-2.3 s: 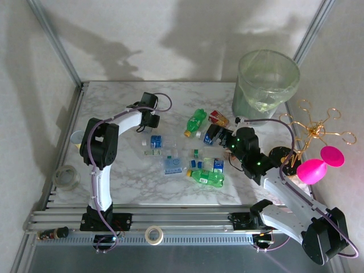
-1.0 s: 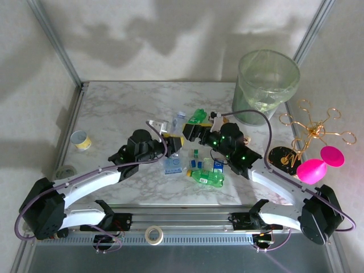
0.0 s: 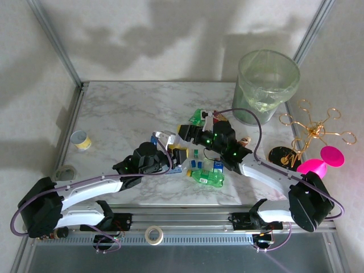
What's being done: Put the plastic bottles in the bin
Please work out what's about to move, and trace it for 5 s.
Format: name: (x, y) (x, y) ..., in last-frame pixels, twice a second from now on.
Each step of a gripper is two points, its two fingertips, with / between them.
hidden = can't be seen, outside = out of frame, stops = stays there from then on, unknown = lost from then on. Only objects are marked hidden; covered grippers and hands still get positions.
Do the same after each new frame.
clear plastic bottle: (182, 139) (193, 135) (235, 83) (260, 67) hidden hidden (251, 80) stops
left gripper: (187, 151)/(173, 146) (184, 144)/(166, 136) (165, 139)/(146, 138) (157, 138)/(138, 140) (154, 138)/(135, 141) (153, 138)/(134, 141) (153, 137)/(134, 140) (154, 135)/(136, 139) stops
right gripper: (179, 130)/(191, 128) (191, 122)/(202, 120) (238, 68)/(251, 71) (266, 49)/(276, 55) (268, 59)/(282, 64) (261, 60)/(277, 64) (254, 58)/(271, 62) (236, 94)/(250, 94) (214, 140)/(226, 135) (224, 150)/(236, 143) (224, 151)/(239, 147)

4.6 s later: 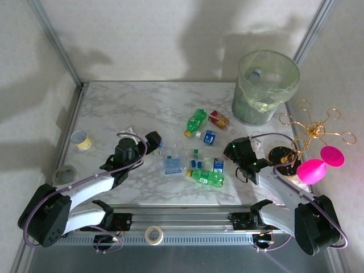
brown coffee bottle: hidden hidden (236, 145) (234, 141) (227, 127) (222, 93) (256, 60) (266, 63) (259, 81) hidden hidden
left gripper: (156, 133)/(139, 138) (154, 133)/(137, 137) (152, 134)/(135, 138) (150, 134)/(133, 138) (143, 130)/(127, 134) (130, 128)/(114, 134) (131, 134)/(114, 139) (134, 136)/(117, 140) (136, 136)/(118, 140) stops
right gripper: (226, 151)/(239, 144) (224, 151)/(239, 148) (226, 153)/(240, 152) (225, 151)/(239, 151) (219, 138)/(234, 137) (215, 107)/(232, 104) (244, 74)/(261, 72) (254, 71)/(270, 70) (250, 66)/(271, 65) (243, 58)/(264, 59) (202, 102)/(219, 101)

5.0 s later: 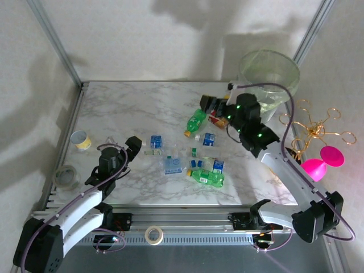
green bottle with yellow cap: (206, 177) (206, 177) (206, 177) (206, 177) (206, 177) (206, 177) (206, 177) (206, 179) (205, 184) (205, 171) (232, 121)
left gripper: (136, 138)/(119, 142) (144, 139)/(129, 142) (148, 147)/(137, 143) (151, 161)/(147, 145) (152, 171)/(154, 147) (147, 163)/(153, 142) (148, 127)/(137, 127) (153, 116)/(137, 122) (153, 119)/(136, 125) (148, 122)/(132, 128) (144, 127)/(127, 133)
right gripper: (202, 100)/(220, 100) (191, 125)/(205, 122) (189, 135)/(202, 132) (192, 139)/(205, 136) (195, 143)/(208, 140) (195, 148)/(208, 144) (193, 161)/(204, 155) (190, 185)/(195, 171) (194, 191)/(202, 177) (197, 176)/(209, 168) (223, 123)/(237, 120)

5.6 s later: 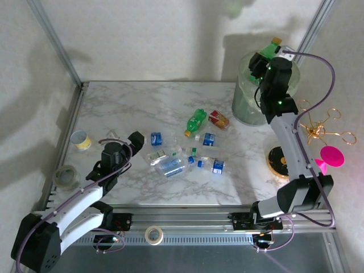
green bottle with yellow cap: (264, 60) (263, 67) hidden hidden hidden hidden (262, 89) stops
left gripper: (139, 133)/(122, 139) (140, 135)/(123, 140) (142, 136)/(124, 140) (145, 129)/(126, 134) (153, 135)/(137, 135) (163, 146)/(150, 140) (169, 152)/(158, 143) (169, 152)/(158, 144) (168, 154)/(156, 145) (169, 155)/(155, 147) (166, 158)/(153, 149)
right gripper: (254, 59)/(270, 63) (254, 65)/(270, 68) (252, 59)/(271, 62) (240, 55)/(260, 56) (224, 81)/(241, 80) (207, 114)/(222, 111) (197, 134)/(210, 130) stops

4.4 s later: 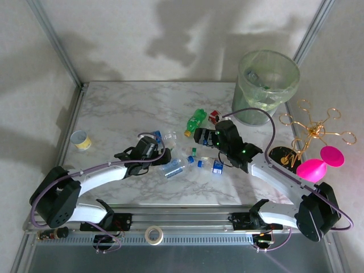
clear square bottle with green cap: (161, 154) (159, 154) (157, 150) (156, 142) (161, 135) (167, 134) (175, 137) (178, 139) (203, 123) (246, 76) (261, 67)
blue-label bottle with white cap: (159, 137) (158, 134) (152, 126) (147, 119) stops
left gripper: (169, 155)/(156, 146) (167, 158)/(153, 149) (164, 158)/(151, 151) (164, 154)/(151, 148) (167, 146)/(154, 142) (173, 146)/(159, 142) (180, 151)/(165, 145) (183, 153)/(167, 146) (171, 148)/(153, 144) (161, 144)/(143, 145) (154, 144)/(136, 147)
right gripper: (195, 135)/(208, 131) (195, 134)/(208, 131) (198, 132)/(211, 129) (201, 134)/(214, 131) (191, 132)/(205, 129) (185, 131)/(198, 128) (182, 129)/(194, 127) (180, 129)/(192, 127) (202, 111)/(214, 110) (248, 64)/(260, 66) (262, 55)/(276, 58)

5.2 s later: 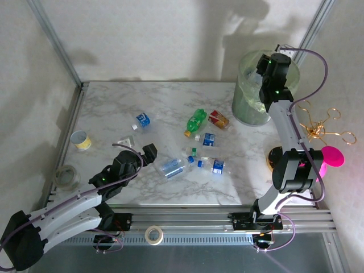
clear square bottle with green cap: (262, 71) (255, 81) stops
blue-label bottle with white cap: (146, 118) (146, 118) (146, 118) (146, 118) (146, 118) (146, 116) (154, 114) (167, 114) (188, 123) (194, 132) (202, 129)
left gripper: (153, 145)/(135, 148) (146, 135)/(129, 140) (139, 112)/(124, 115) (152, 102)/(138, 100) (159, 114)/(147, 105) (156, 119)/(144, 111) (161, 122)/(150, 113) (171, 123)/(161, 114) (190, 133)/(180, 125) (196, 147)/(183, 138) (195, 150)/(177, 142)
right gripper: (261, 59)/(276, 61) (252, 56)/(270, 59) (207, 97)/(223, 96) (193, 129)/(206, 126) (191, 135)/(204, 131) (190, 139)/(204, 134) (189, 139)/(203, 134) (189, 137)/(203, 133) (191, 131)/(205, 127) (191, 128)/(204, 125) (198, 119)/(212, 117)

